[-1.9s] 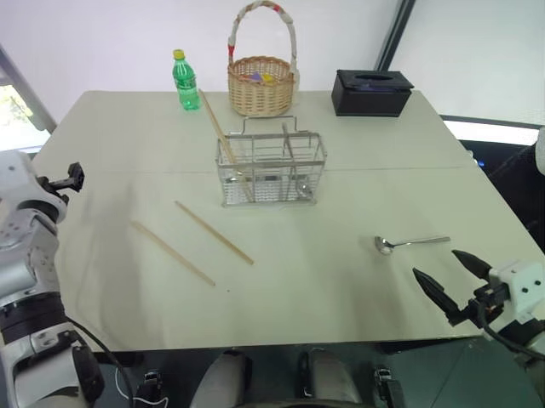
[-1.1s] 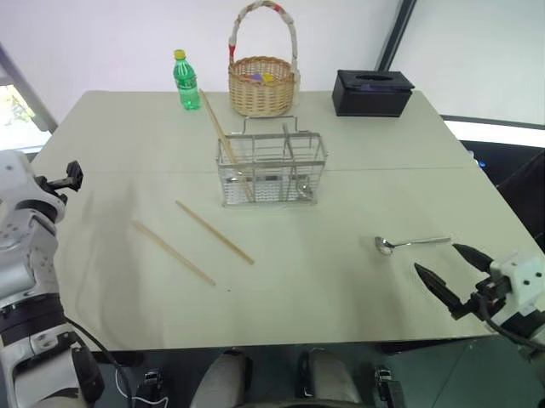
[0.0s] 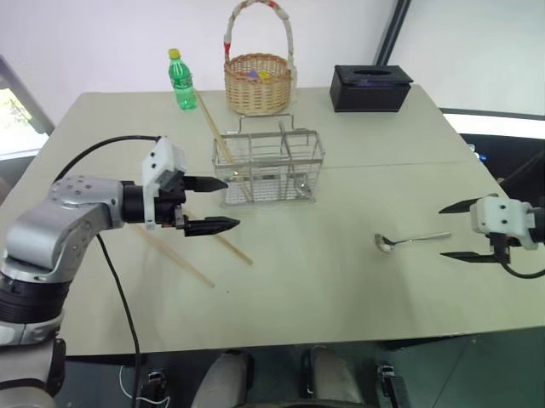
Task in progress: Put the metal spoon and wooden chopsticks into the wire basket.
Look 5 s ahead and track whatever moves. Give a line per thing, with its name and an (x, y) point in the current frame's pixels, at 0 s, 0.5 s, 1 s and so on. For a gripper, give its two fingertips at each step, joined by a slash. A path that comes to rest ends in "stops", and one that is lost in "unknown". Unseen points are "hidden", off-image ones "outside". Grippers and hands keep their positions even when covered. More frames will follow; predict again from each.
metal spoon: (410, 243) (410, 243) (410, 243) (402, 230) (399, 232) (393, 144) (360, 83) (328, 67) (303, 83) (309, 134) (311, 154)
left gripper: (228, 185)/(241, 222) (235, 186)/(248, 223) (228, 176)/(246, 211) (227, 167)/(245, 201) (226, 164)/(245, 198) (222, 152)/(242, 184) (215, 146)/(236, 177) (205, 142)/(229, 173) (195, 137)/(222, 166) (173, 122)/(206, 144) (107, 168)/(144, 178)
right gripper: (439, 253)/(438, 212) (404, 258)/(400, 221) (403, 247)/(402, 211) (400, 233)/(400, 225) (398, 234)/(398, 232) (390, 156)/(392, 152) (354, 92)/(357, 88) (323, 73)/(327, 69) (301, 76)/(309, 70) (314, 84)/(343, 65) (333, 162)/(351, 121)

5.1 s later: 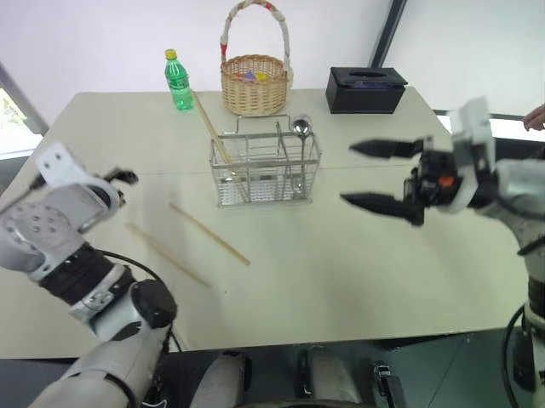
wooden chopstick: (174, 252) (174, 252) (174, 252) (172, 252) (144, 166) (170, 42) (224, 73) (231, 142) stops
left gripper: (81, 191)/(119, 197) (106, 219)/(137, 214) (126, 229)/(151, 219) (138, 219)/(146, 217) (99, 192)/(102, 192) outside (208, 6)/(214, 6) (218, 54)/(244, 53) (148, 41)/(183, 41) (138, 165)/(166, 165) (173, 207)/(196, 202)
right gripper: (340, 196)/(348, 147) (330, 219)/(337, 171) (325, 222)/(337, 175) (327, 218)/(340, 173) (330, 212)/(348, 172) (326, 216)/(347, 180) (334, 209)/(360, 176) (338, 202)/(366, 171) (338, 197)/(365, 167) (334, 200)/(359, 168) (333, 202)/(360, 173)

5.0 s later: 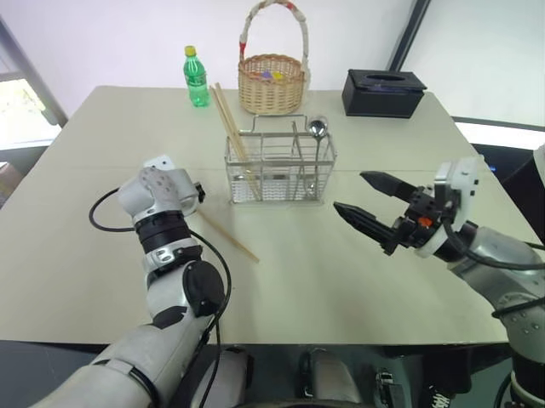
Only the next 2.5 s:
wooden chopstick: (215, 232) hidden (185, 234) (111, 93) (164, 74) (227, 99)
left gripper: (173, 207)/(197, 202) (182, 205)/(186, 205) (157, 199)/(160, 199) (62, 46)/(66, 46) outside (236, 36)/(240, 37)

